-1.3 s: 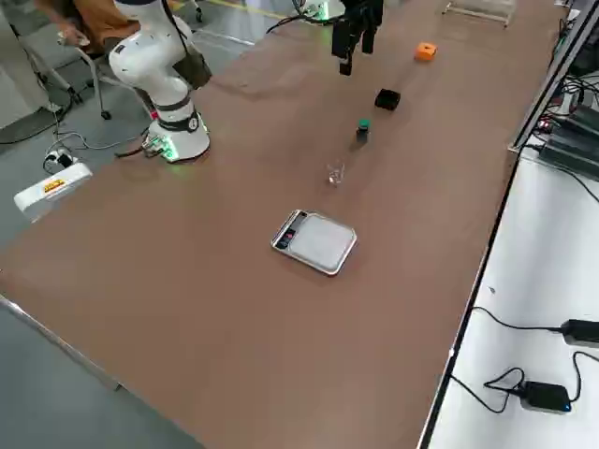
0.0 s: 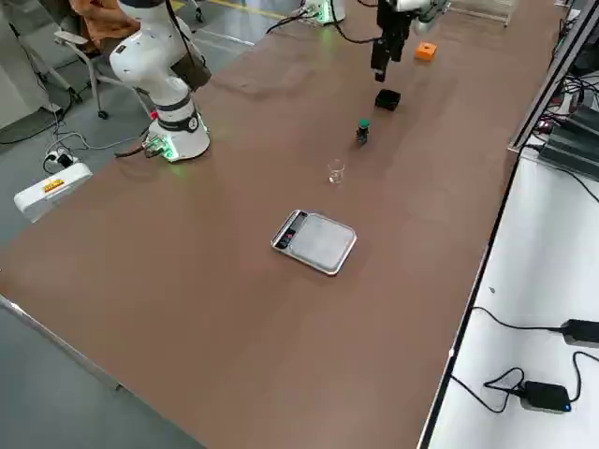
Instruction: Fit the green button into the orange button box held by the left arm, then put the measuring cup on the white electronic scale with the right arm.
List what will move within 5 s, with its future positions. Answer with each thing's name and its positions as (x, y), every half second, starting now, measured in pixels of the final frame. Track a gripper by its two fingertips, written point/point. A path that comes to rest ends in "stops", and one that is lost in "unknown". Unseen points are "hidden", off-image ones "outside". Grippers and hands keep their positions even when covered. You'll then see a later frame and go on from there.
green push button: (362, 131) (362, 131) (362, 131) (362, 131) (365, 128) (367, 125) (370, 123) (388, 84) (390, 87) stops
robot's left gripper: outside (455, 8)/outside (441, 30)/(441, 21) (428, 44)/(431, 34) (428, 51)/(431, 42) (428, 51)/(431, 42) (426, 51)/(431, 42) (426, 51)/(431, 42) (424, 51)/(429, 42) stops
robot's right gripper: (379, 79)/(394, 61) (370, 114)/(383, 96) (365, 123)/(377, 110) (359, 130)/(371, 116) (359, 131)/(366, 123) (361, 132)/(366, 126) (368, 119)/(373, 114) (387, 81)/(392, 76) (391, 83)/(396, 78) (391, 85)/(396, 81) (388, 89)/(393, 84)

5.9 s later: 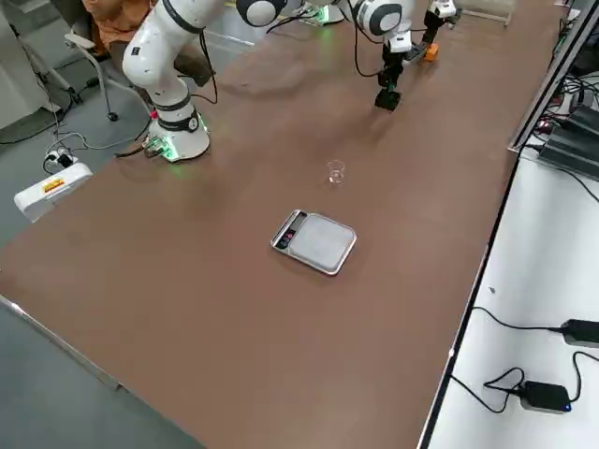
orange button box: (429, 51) (431, 47) (433, 42) (431, 42) (412, 59) (393, 76) (394, 78) (394, 80) (393, 82) stops
robot's left gripper: (423, 54)/(428, 46) (439, 43)/(443, 34) (441, 36)/(446, 28) (420, 49)/(426, 41) (397, 70)/(404, 60) (387, 79)/(394, 69) (389, 81)/(396, 70) (387, 85)/(393, 74) (388, 86)/(394, 75) stops
robot's right gripper: (385, 91)/(392, 85) (384, 90)/(395, 81) (388, 79)/(402, 69) (382, 75)/(399, 63) (345, 69)/(364, 52) (319, 81)/(337, 60) (334, 79)/(352, 60) (343, 130)/(360, 112) (341, 156)/(357, 139) (342, 163)/(356, 148) (338, 165)/(348, 153)

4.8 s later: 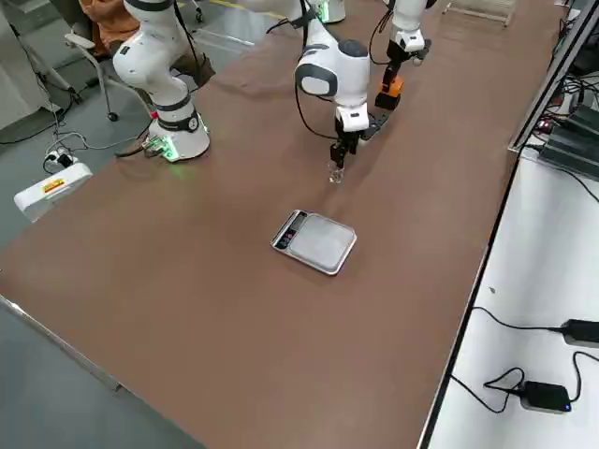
clear measuring cup: (336, 171) (336, 171) (336, 171) (336, 172) (337, 173) (337, 173) (337, 173) (338, 173) (336, 179) (333, 187) (331, 196)
robot's right gripper: (340, 164)/(351, 152) (337, 164)/(348, 153) (339, 164)/(347, 155) (340, 165)/(346, 159) (341, 166)/(345, 161) (342, 166)/(344, 164) (342, 166)/(344, 165) (342, 166)/(344, 165) (345, 161)/(346, 160) (345, 157)/(346, 156) (333, 189)/(334, 187)

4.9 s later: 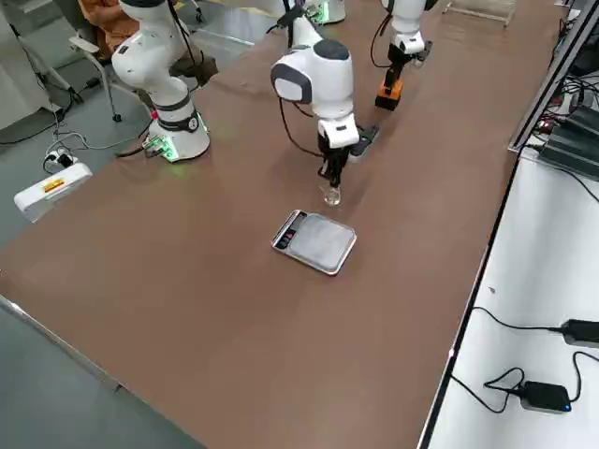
clear measuring cup: (331, 193) (329, 207) (326, 221) (323, 236) stops
robot's left gripper: (389, 92)/(396, 79) (389, 91)/(396, 78) (390, 91)/(397, 78) (390, 91)/(397, 78) (392, 90)/(398, 77) (395, 86)/(401, 74) (399, 78)/(400, 75) (396, 77)/(396, 77) (395, 79)/(396, 79) stops
robot's right gripper: (335, 184)/(336, 182) (320, 209)/(321, 208) (326, 221)/(327, 219) (327, 224)/(327, 223) (327, 225)/(328, 223) (327, 225)/(328, 224) (328, 226)/(329, 223) stops

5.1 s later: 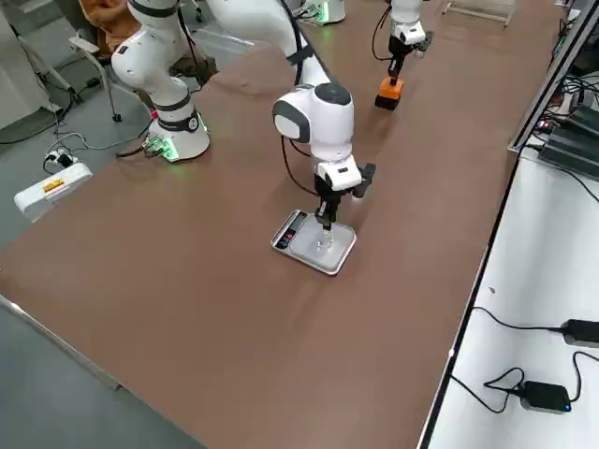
robot's right gripper: (328, 226)/(332, 219) (330, 226)/(334, 218) (331, 204)/(336, 195) (349, 147)/(358, 131) (356, 127)/(370, 105) (354, 107)/(369, 85) (347, 109)/(364, 86) (351, 101)/(368, 78) (347, 100)/(367, 77) stops

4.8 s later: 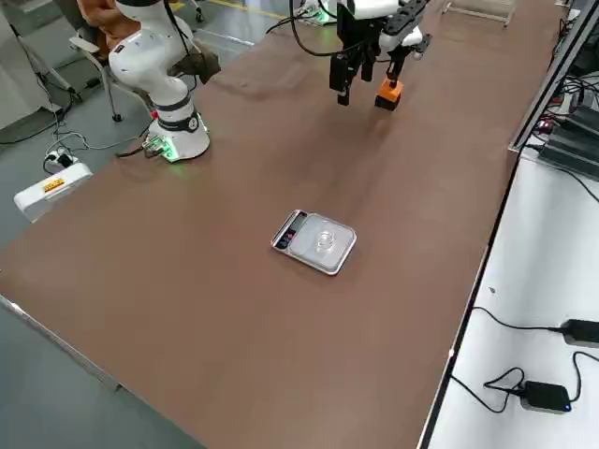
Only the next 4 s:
robot's left gripper: (393, 85)/(394, 85) (394, 85)/(394, 85) (395, 84)/(395, 84) (395, 84)/(395, 83) (399, 76)/(399, 75) (426, 35)/(427, 28) outside outside outside

